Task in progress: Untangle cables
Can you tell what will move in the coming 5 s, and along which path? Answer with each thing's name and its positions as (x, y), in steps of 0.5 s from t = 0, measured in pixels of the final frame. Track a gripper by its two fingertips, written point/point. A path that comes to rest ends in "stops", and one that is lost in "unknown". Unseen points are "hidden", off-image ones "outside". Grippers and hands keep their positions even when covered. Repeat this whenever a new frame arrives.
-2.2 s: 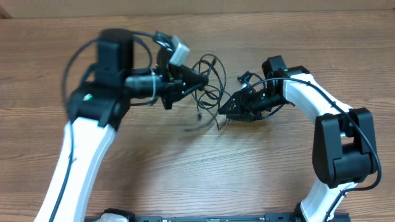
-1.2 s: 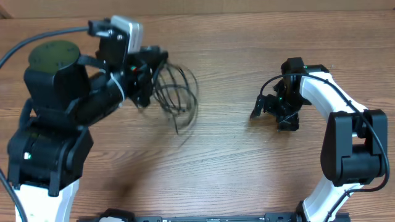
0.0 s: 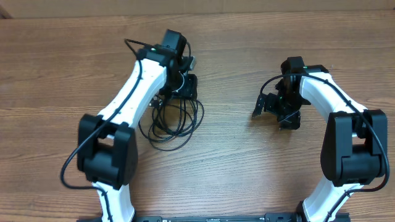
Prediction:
robot's left gripper: (182, 96)/(195, 96) (177, 105)/(192, 104) (177, 103)/(193, 102) (168, 97)/(184, 95) (157, 99)/(177, 97) (152, 99)/(174, 98) (151, 95)/(176, 93) (148, 94)/(174, 92) (137, 84)/(166, 83) (142, 88)/(168, 86) (161, 94)/(178, 93)
robot's right gripper: (254, 117)/(279, 127) (249, 116)/(274, 126) (246, 101)/(270, 111) stops

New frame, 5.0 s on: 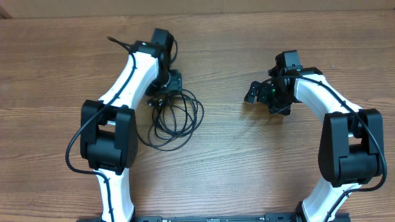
tangled black cables: (173, 119) (180, 96) (185, 83) (186, 105) (193, 102) (196, 111) (190, 112) (187, 115) (188, 121) (188, 127) (193, 124)
robot's left gripper: (161, 94)/(178, 93) (184, 91)/(185, 91) (177, 58)/(177, 58) (179, 65)/(179, 65) (190, 78)/(190, 78) (201, 79)/(201, 79) (198, 78)/(198, 78) (164, 88)/(165, 88) (176, 92)/(176, 92) (184, 80)/(184, 80) (184, 69)/(184, 69)
robot's right gripper: (246, 100)/(270, 109) (246, 100)/(270, 109) (233, 101)/(250, 110) (224, 101)/(226, 104) (220, 90)/(223, 104) (202, 96)/(214, 114) (207, 109)/(217, 116) (209, 104)/(228, 115) (217, 110)/(227, 123) (198, 140)/(213, 146) (202, 148)/(221, 151)

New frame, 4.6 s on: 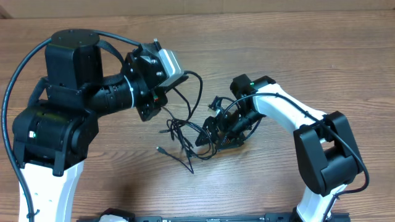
tangled black cables: (188, 128) (194, 123) (191, 124) (187, 124) (175, 119) (165, 112) (174, 118) (175, 125) (175, 131) (176, 136) (178, 136)
robot's left gripper: (184, 76)/(184, 76) (184, 69)/(184, 69) (183, 73)/(183, 73) (178, 71)/(178, 71) (151, 61)/(151, 61) (143, 60)/(143, 60) (155, 60)/(155, 60) (156, 60)/(156, 61) (159, 74)/(159, 74) (179, 86)/(179, 86) (190, 89)/(190, 89)
robot's right gripper: (198, 144)/(215, 149) (203, 148)/(221, 150) (210, 140)/(229, 144) (216, 132)/(235, 139) (217, 133)/(234, 139) (210, 127)/(215, 132) (196, 119)/(202, 126) (195, 122)/(200, 128) (188, 115)/(194, 121) (191, 121)/(199, 127) (218, 125)/(230, 133)

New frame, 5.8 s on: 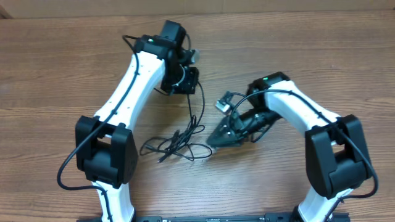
tangled black cables: (181, 137) (179, 134) (178, 133) (178, 133) (181, 133) (188, 133) (191, 134) (192, 134) (192, 126) (192, 120) (191, 119)
robot's left gripper: (193, 92)/(193, 92) (178, 82)/(179, 82) (173, 78)/(174, 78) (178, 80)/(178, 80) (173, 81)/(173, 81) (155, 88)/(158, 87) (163, 109)/(181, 108) (194, 124)/(202, 128) (194, 134)/(194, 134) (166, 120)/(166, 120) (155, 119)/(155, 119)
robot's right gripper: (209, 143)/(211, 145) (189, 125)/(194, 127) (181, 133)/(187, 135) (176, 127)/(182, 130) (178, 135)/(178, 135) (202, 130)/(202, 130) (209, 128)/(209, 128) (209, 127)/(209, 127) (216, 119)/(216, 119) (234, 118)/(234, 118) (263, 114)/(263, 114)

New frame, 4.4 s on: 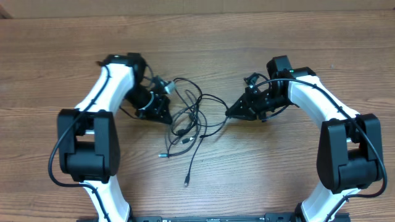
tangled black cables: (191, 120) (194, 120) (183, 116) (187, 111) (192, 97) (197, 81) (218, 80) (224, 89) (191, 105) (193, 104) (195, 101)
robot's left gripper: (171, 122)/(171, 122) (161, 118)/(161, 118) (158, 121)/(158, 121) (171, 101)/(171, 101) (208, 67)/(208, 67) (205, 36)/(205, 36) (246, 33)/(246, 34) (194, 15)/(194, 15) (84, 26)/(84, 25) (57, 45)/(58, 45) (132, 52)/(134, 52)
robot's right gripper: (228, 115)/(228, 115) (251, 117)/(251, 117) (255, 112)/(264, 121) (248, 103)/(252, 110) (255, 87)/(259, 91) (250, 86)/(256, 92) (224, 75)/(234, 78) (231, 82)/(254, 90) (243, 90)/(270, 100) (258, 101)/(287, 110) (241, 124)/(268, 130)

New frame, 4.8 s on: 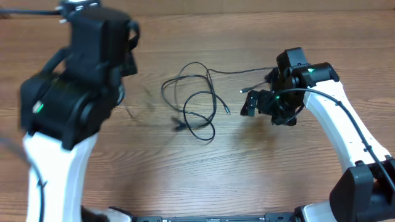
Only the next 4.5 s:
tangled black cables: (196, 100) (193, 104) (197, 110) stops
robot's left gripper: (107, 47)/(109, 46) (168, 73)/(181, 74) (196, 86)/(213, 84) (189, 93)/(207, 93) (182, 94)/(199, 95) (188, 99)/(203, 100) (192, 96)/(207, 96) (193, 102)/(206, 103) (186, 102)/(213, 103) (187, 102)/(213, 103)
robot's right gripper: (242, 116)/(269, 122) (240, 134)/(266, 140) (227, 137)/(246, 138) (238, 114)/(264, 119) (250, 105)/(277, 113) (251, 104)/(277, 113) stops

